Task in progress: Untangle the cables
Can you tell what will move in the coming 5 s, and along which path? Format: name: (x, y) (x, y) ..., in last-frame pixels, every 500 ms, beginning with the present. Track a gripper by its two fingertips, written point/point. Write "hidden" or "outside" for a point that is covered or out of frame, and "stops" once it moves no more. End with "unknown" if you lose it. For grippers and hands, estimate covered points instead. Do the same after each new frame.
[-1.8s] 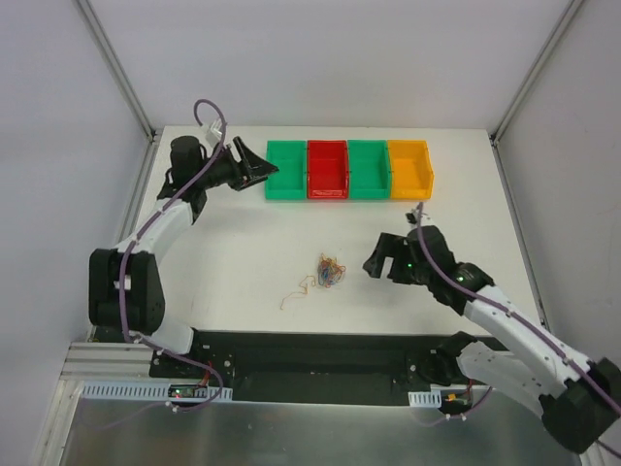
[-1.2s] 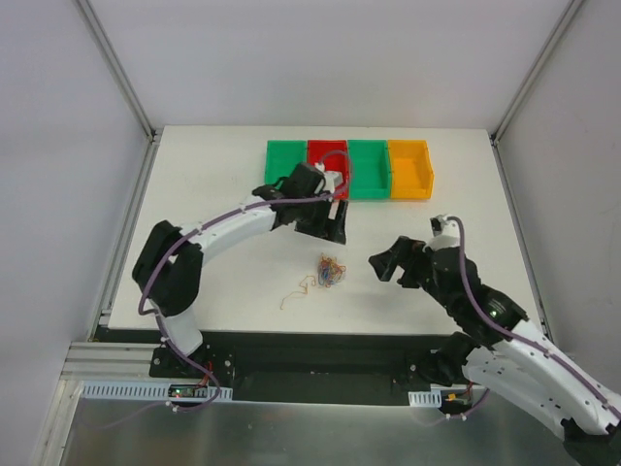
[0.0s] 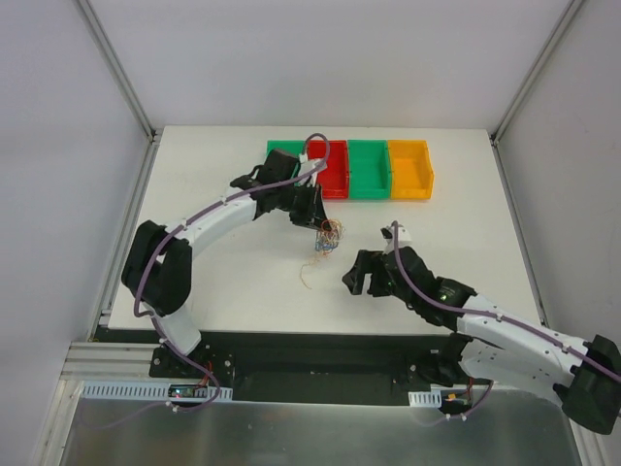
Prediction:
yellow cable: (319, 252) (347, 244) (350, 244) (352, 243) (362, 250) (373, 265) (358, 279) (349, 263) (364, 225) (425, 169) (416, 204)
yellow cable: (330, 233) (351, 230) (354, 229) (342, 230) (345, 242) (366, 263) (348, 287) (340, 281) (325, 266) (315, 259) (312, 257)
blue cable: (327, 241) (345, 237) (348, 236) (343, 235) (350, 246) (367, 267) (352, 285) (340, 274) (328, 258) (317, 252) (313, 250)
red cable: (329, 237) (349, 235) (352, 234) (343, 233) (347, 244) (366, 265) (351, 284) (339, 275) (327, 261) (315, 255) (311, 252)
white cable: (330, 238) (349, 235) (352, 234) (345, 233) (350, 244) (368, 266) (352, 285) (340, 274) (328, 259) (316, 253) (313, 251)
robot's left gripper: (332, 230)/(332, 230) (351, 225)/(351, 225) (352, 223)/(352, 223) (341, 220)/(342, 219) (316, 228)/(326, 224) (344, 240)/(355, 248) (354, 243)/(361, 257) (361, 261)/(366, 266) (331, 247)/(338, 248) (318, 243)/(326, 242) (312, 234)/(324, 232)
robot's right gripper: (344, 278)/(370, 276) (336, 271)/(362, 268) (343, 264)/(363, 262) (364, 265)/(364, 265) (387, 265)/(387, 265) (382, 259)/(382, 259) (367, 252)/(367, 252) (362, 218)/(362, 218) (404, 179)/(404, 179) (439, 121)/(439, 121) (428, 175)/(428, 175)

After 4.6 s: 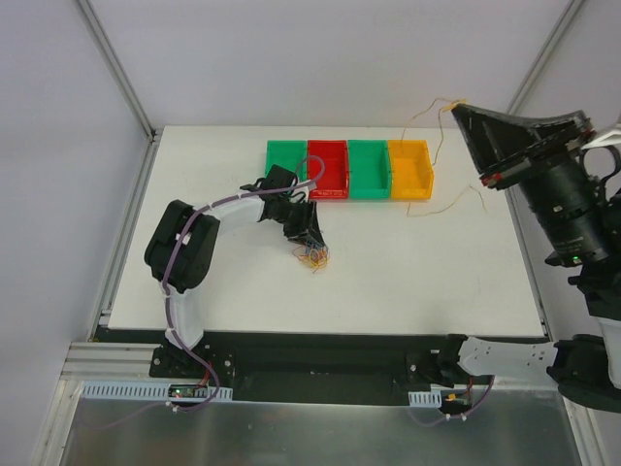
yellow cable: (439, 157) (410, 216) (380, 267) (351, 279) (351, 279) (356, 272) (346, 273) (360, 262) (362, 262) (356, 262) (353, 263)
robot's left gripper: (317, 245)/(324, 244) (311, 228)/(325, 227) (312, 223)/(326, 222) (315, 223)/(328, 222) (315, 222)/(328, 220) (316, 223)/(328, 221) (318, 225)/(330, 223) (354, 251)/(364, 256) (359, 254)/(361, 256) (361, 252)/(362, 253) (354, 243)/(354, 243)
robot's right gripper: (455, 104)/(455, 104) (422, 195)/(422, 195) (411, 236)/(411, 236) (394, 270)/(394, 270) (397, 268)/(397, 268) (406, 257)/(406, 257) (395, 255)/(395, 255) (393, 243)/(393, 243) (385, 249)/(385, 249) (364, 273)/(367, 272) (367, 268)/(388, 260)

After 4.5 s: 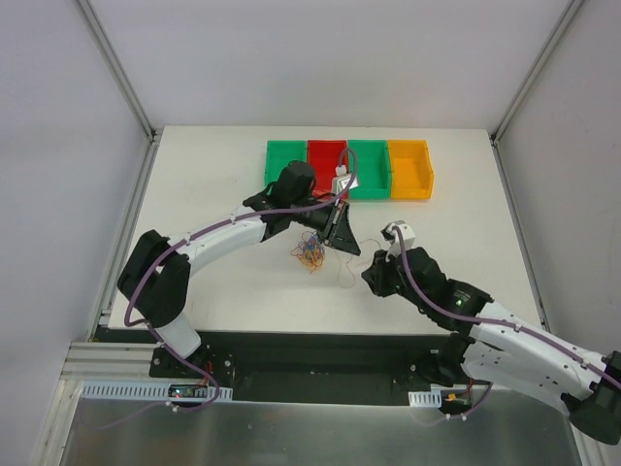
yellow cable: (356, 262) (353, 263) (350, 264) (347, 266) (351, 265) (362, 262) (401, 244) (438, 180) (424, 172) (412, 171) (411, 173)
robot's left gripper: (361, 252)/(362, 252) (353, 242)/(354, 242) (353, 244)/(354, 244) (353, 245)/(353, 245) (353, 245)/(353, 245) (347, 243)/(352, 243) (317, 213)/(330, 216) (317, 219)/(331, 221) stops
robot's right gripper: (363, 273)/(367, 272) (367, 267)/(392, 258) (348, 245)/(375, 221) (327, 257)/(352, 235) (343, 252)/(351, 248) (354, 256)/(354, 256) (405, 214)/(405, 214) (449, 142)/(449, 142) (422, 125)/(422, 125) (416, 148)/(416, 148) (401, 157)/(410, 160)

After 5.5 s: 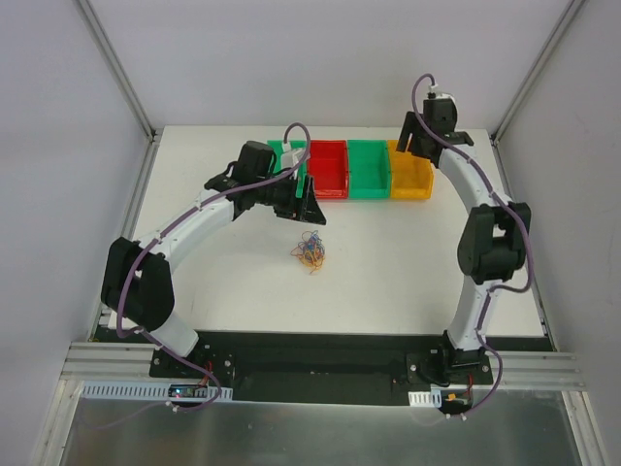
yellow cable: (310, 256) (310, 256) (310, 257) (310, 260) (318, 263) (354, 253) (391, 246) (430, 236) (459, 240) (493, 248) (495, 249)
blue cable: (312, 248) (312, 248) (312, 248) (312, 248) (312, 250) (323, 235) (301, 221) (293, 217) (293, 218) (288, 218) (277, 218)
red cable: (309, 250) (309, 250) (309, 250) (309, 250) (311, 255) (328, 242) (309, 230) (304, 224) (305, 226) (302, 227) (295, 225)
white cable: (311, 249) (311, 249) (311, 249) (311, 249) (314, 253) (330, 239) (310, 227) (307, 222) (312, 227) (322, 231) (321, 233)
robot's left gripper: (311, 218)/(326, 221) (310, 222)/(323, 222) (309, 232)/(323, 230) (315, 236)/(323, 234) (319, 239)/(320, 239) (303, 219)/(304, 219) (280, 199)/(281, 199) (261, 195)/(263, 195) (255, 199)/(257, 199) (246, 197)/(247, 197) (228, 197)/(229, 197)
robot's right gripper: (404, 147)/(429, 152) (334, 256)/(351, 254) (310, 264)/(323, 262) (316, 265)/(322, 265) (332, 268)/(332, 268) (389, 264)/(389, 264) (433, 260)/(433, 260) (477, 246)/(477, 246) (523, 248)/(523, 248) (577, 263)/(577, 263) (576, 262)/(576, 262)

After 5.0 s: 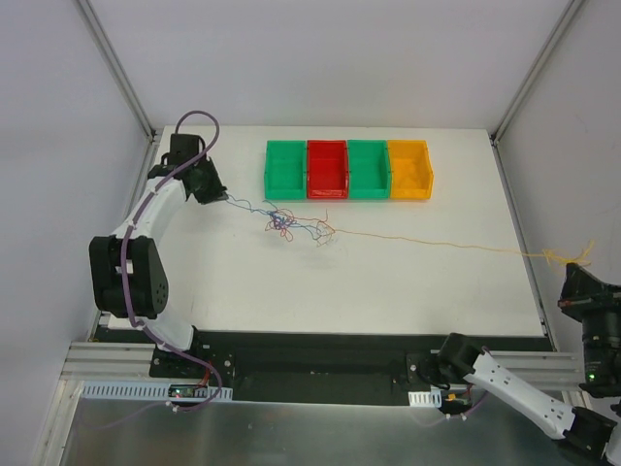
yellow cable: (495, 249) (381, 263) (342, 270) (334, 272) (334, 272) (336, 270) (342, 264) (345, 263) (348, 267) (369, 253) (389, 239)
blue cable: (277, 217) (285, 229) (287, 231) (287, 231) (287, 231) (288, 231) (290, 231) (289, 231) (288, 231) (289, 231) (294, 233)
red cable: (294, 224) (300, 236) (301, 239) stops
white cable: (321, 233) (314, 247) stops
robot's left gripper: (227, 197)/(228, 196) (268, 200)/(286, 197) (327, 221)/(335, 225) (331, 239)/(340, 240) (337, 251)/(346, 252) (338, 242)/(346, 247) (350, 243)/(354, 255) (326, 234)/(329, 236) (310, 207)/(318, 212) (351, 242)/(350, 256) (364, 272)/(364, 274)
robot's right gripper: (574, 262)/(574, 262) (403, 251)/(403, 251) (366, 261)/(371, 261) (359, 268)/(373, 269) (347, 268)/(358, 273) (352, 254)/(352, 254) (355, 257)/(355, 257) (351, 266)/(351, 266) (359, 268)/(359, 268) (385, 249)/(385, 249) (399, 236)/(399, 236)

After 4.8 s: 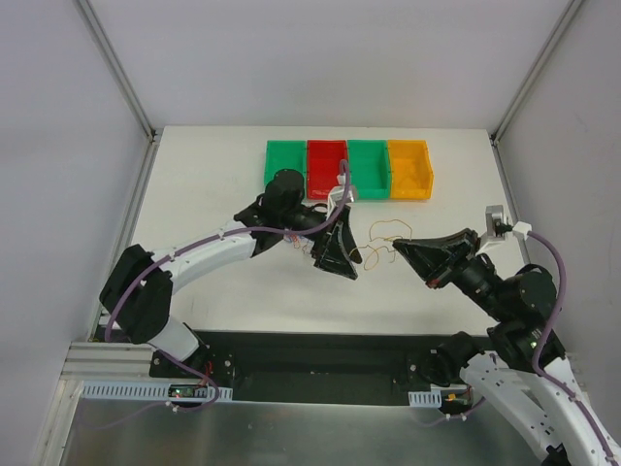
yellow cable: (379, 246) (401, 233) (421, 230) (446, 228) (481, 232) (495, 243) (473, 223) (437, 212) (384, 257) (370, 293) (370, 298)
blue cable: (291, 232) (297, 234) (296, 235) (297, 238) (288, 243) (252, 241) (249, 239) stops
red cable: (303, 239) (307, 242) (305, 242) (303, 242) (291, 241) (255, 232) (258, 228) stops
white cable: (312, 250) (312, 250) (311, 250) (310, 250) (295, 244) (259, 230) (265, 227) stops
robot's left gripper: (363, 261)/(358, 275) (363, 263)/(364, 264) (348, 250)/(356, 257) (330, 253)/(344, 265) (304, 239)/(312, 247) (249, 216)/(259, 219) (251, 196)/(273, 200) (263, 189)/(284, 193) (270, 192)/(290, 194) stops
robot's right gripper: (394, 240)/(394, 240) (435, 215)/(435, 215) (474, 207)/(474, 207) (479, 209)/(479, 209) (559, 224)/(559, 224) outside (539, 172)/(539, 172) (473, 160)/(473, 160) (407, 196)/(407, 196) (368, 272)/(368, 272) (365, 288)/(388, 287)

